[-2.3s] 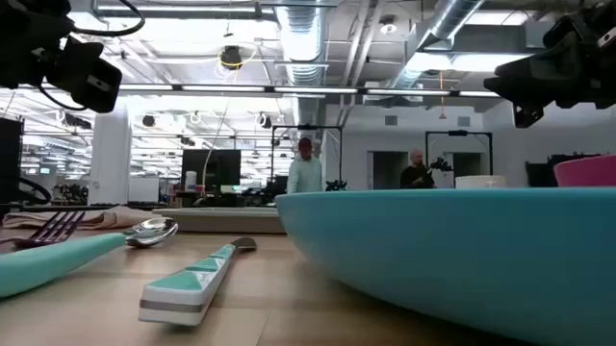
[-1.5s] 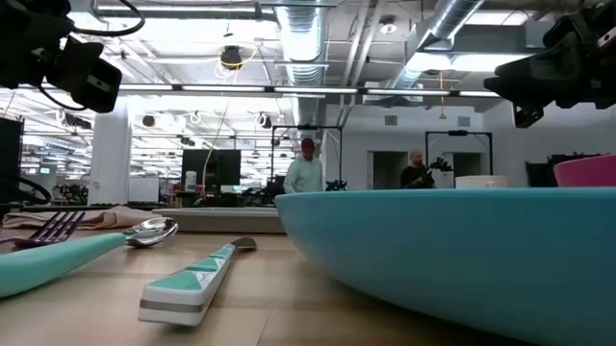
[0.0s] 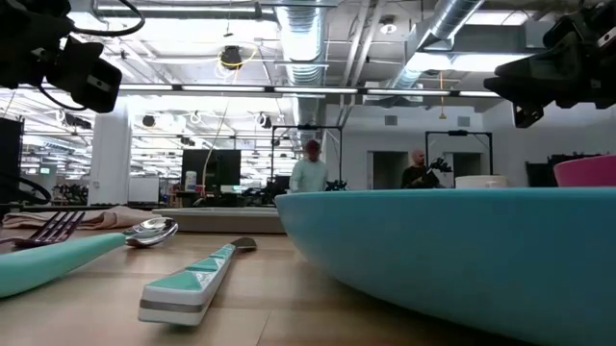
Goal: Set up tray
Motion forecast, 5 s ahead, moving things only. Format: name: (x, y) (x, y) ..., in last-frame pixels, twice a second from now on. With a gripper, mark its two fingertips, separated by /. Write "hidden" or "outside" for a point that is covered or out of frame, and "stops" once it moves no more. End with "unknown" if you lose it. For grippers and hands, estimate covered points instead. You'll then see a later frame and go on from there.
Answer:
white mug: (481, 199) (481, 199) (481, 199) (481, 199) (481, 199) (481, 199) (482, 199) (476, 194) (439, 171) (411, 170) (402, 191)
robot's right gripper: (495, 75)/(486, 85) (490, 77)/(483, 87) (479, 62)/(476, 79) (459, 41)/(465, 52) (459, 139)/(470, 136) (452, 170)/(461, 168) (456, 175)/(466, 174) (460, 194)/(467, 192) (452, 184)/(452, 184) (394, 152)/(394, 152) (385, 187)/(385, 187)

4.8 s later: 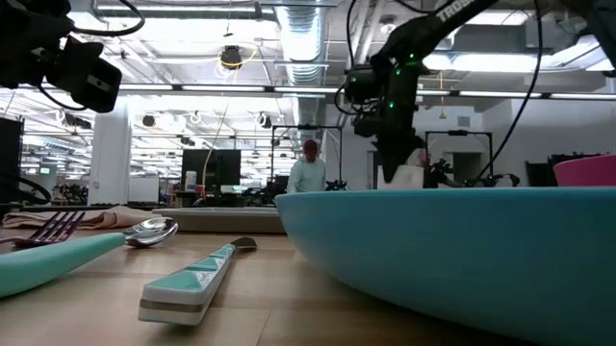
blue plate: (491, 258) (491, 258) (491, 258) (491, 258) (491, 258) (491, 258) (491, 258) (491, 257) (493, 256) (476, 246) (386, 200)
robot's right gripper: (388, 180)/(388, 180) (389, 188)/(389, 188) (385, 187)/(388, 187) (375, 158)/(379, 159) (399, 74)/(399, 80) (495, 23)/(475, 53) (551, 159)/(525, 169) (502, 185)/(492, 196) (504, 232)/(495, 237) (488, 230)/(487, 231) (421, 193)/(422, 193)

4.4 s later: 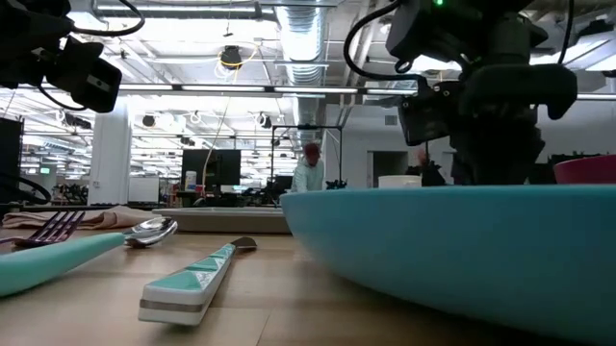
blue plate: (494, 256) (404, 210) (315, 163) (339, 193) (357, 198) (378, 204) (390, 207) (389, 207) stops
robot's right gripper: (491, 230)/(488, 232) (443, 207)/(443, 207) (382, 178)/(383, 178) (401, 194)/(401, 194) (417, 215)/(418, 215) (427, 198)/(427, 198) (435, 202)/(436, 203) (445, 205)/(448, 206) (443, 189)/(456, 194) (477, 87)/(490, 107) outside

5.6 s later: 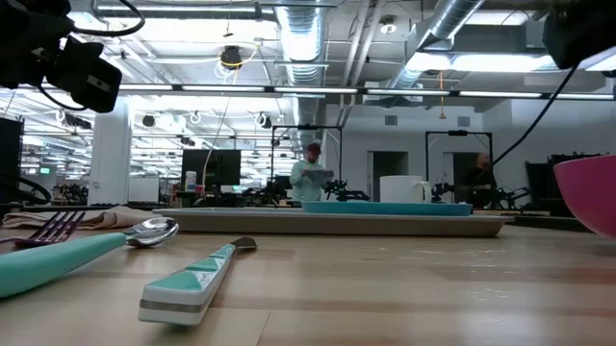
pink bowl: (606, 195) (599, 197) (470, 137) (425, 146) (401, 172) (386, 187) stops
robot's left gripper: (96, 47)/(68, 29) (96, 47)/(68, 29) (96, 47)/(68, 29) (96, 47)/(68, 29) (96, 46)/(68, 29) (96, 47)/(68, 29) (96, 47)/(68, 29) (120, 19)/outside (152, 32)/(146, 11) (156, 17)/outside (157, 70)/(165, 57)
robot's right gripper: outside outside (460, 85)/(460, 85) (397, 136)/(397, 136) (376, 169)/(376, 169) (359, 148)/(362, 150) outside outside outside outside/(421, 10) outside/(435, 16)

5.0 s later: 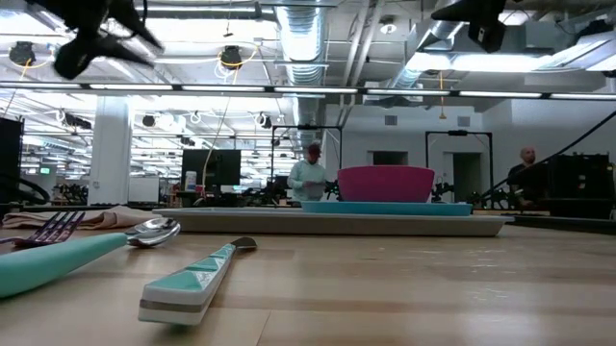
beige cloth napkin: (90, 218) (90, 218) (90, 218) (90, 218) (92, 218) (98, 217) (107, 215) (154, 205) (192, 198) (209, 201) (219, 203)
robot's left gripper: (157, 70)/(165, 57) (146, 155)/(160, 153) (160, 197)/(173, 195) (163, 215)/(176, 214) (164, 226)/(177, 225) (168, 226)/(170, 226) (177, 211)/(177, 211) (210, 183)/(210, 183) (244, 181)/(244, 181) (267, 188)/(267, 188) (267, 186)/(267, 186)
robot's right gripper: outside/(435, 16) outside/(438, 23) (448, 15)/(446, 37) (447, 18)/(445, 39) (446, 18)/(445, 39) (446, 18)/(445, 39) (446, 18)/(445, 40) (442, 23)/(442, 44) stops

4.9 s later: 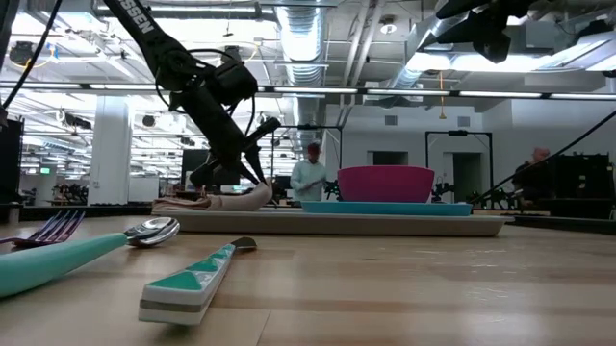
beige cloth napkin: (218, 202) (225, 206) (231, 209) stops
robot's left gripper: (267, 186)/(267, 186) (271, 188)/(271, 188) (287, 200)/(287, 200) (279, 205)/(279, 205) (275, 206)/(278, 204) (283, 202)/(292, 194) (285, 123)/(295, 112) (193, 63)/(208, 48) (35, 73)/(74, 59) outside/(5, 121) outside
robot's right gripper: (440, 20)/(440, 40) (441, 20)/(440, 40) (441, 20)/(439, 40) (443, 15)/(441, 36) (443, 14)/(441, 35) (444, 14)/(441, 35) (454, 20)/(450, 41) (483, 26)/(480, 46) (495, 51)/(494, 68) (521, 65)/(517, 80) (523, 79)/(516, 91)

